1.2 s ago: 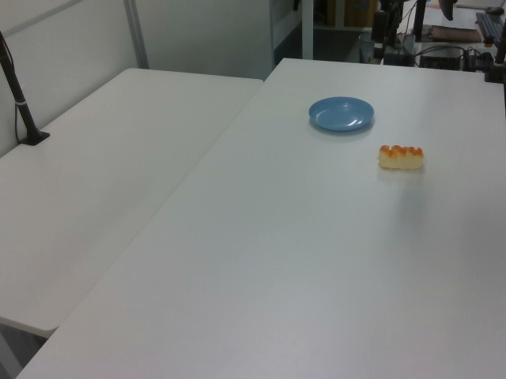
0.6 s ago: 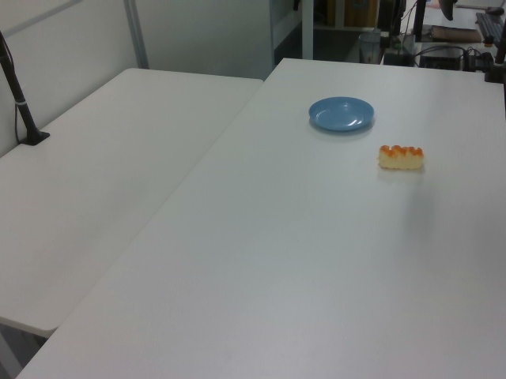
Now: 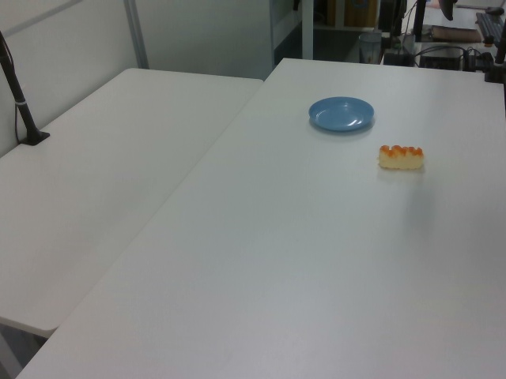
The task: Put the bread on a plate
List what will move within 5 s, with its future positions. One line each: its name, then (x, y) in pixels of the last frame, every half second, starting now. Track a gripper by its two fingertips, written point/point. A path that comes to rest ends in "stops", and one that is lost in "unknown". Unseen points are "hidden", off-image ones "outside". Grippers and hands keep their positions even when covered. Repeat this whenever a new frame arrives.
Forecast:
yellow bread with browned top: (401, 157) (401, 157) (401, 157) (401, 157) (402, 157) (396, 148) (377, 115) (352, 94) (338, 107) (333, 111) (333, 111)
gripper: (395, 35)/(386, 47) (396, 56)/(390, 68) (391, 106)/(389, 123) (401, 134)/(401, 152) (403, 142)/(403, 161) (402, 157)/(402, 165) (378, 108)/(376, 116) (354, 97)/(350, 106) (341, 104)/(332, 116) (340, 84)/(325, 101) (372, 55)/(357, 69)

